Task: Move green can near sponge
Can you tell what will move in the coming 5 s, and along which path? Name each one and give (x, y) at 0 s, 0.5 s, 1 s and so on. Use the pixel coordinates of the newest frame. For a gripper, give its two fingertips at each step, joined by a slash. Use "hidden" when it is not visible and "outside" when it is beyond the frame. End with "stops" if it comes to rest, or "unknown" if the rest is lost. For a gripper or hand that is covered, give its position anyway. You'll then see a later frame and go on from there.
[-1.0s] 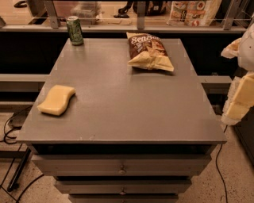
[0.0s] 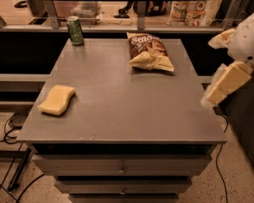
robot gripper with yellow padded fingers: (205, 104)/(210, 44) (176, 85)/(185, 31) (164, 72)/(174, 20) (148, 65)/(162, 17) (128, 56)/(146, 16) (110, 50)/(132, 18) (105, 50)/(126, 21) (100, 49)/(120, 23) (90, 46)/(111, 23) (78, 47)/(99, 27) (73, 47)/(94, 28)

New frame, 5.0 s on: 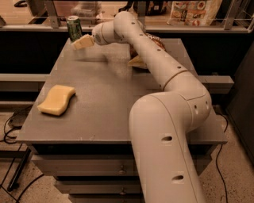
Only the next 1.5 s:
robot gripper with yellow padded fingers: (73, 47)/(94, 28) (67, 44)/(87, 27) (61, 41)/(80, 25) (59, 39)/(78, 23)

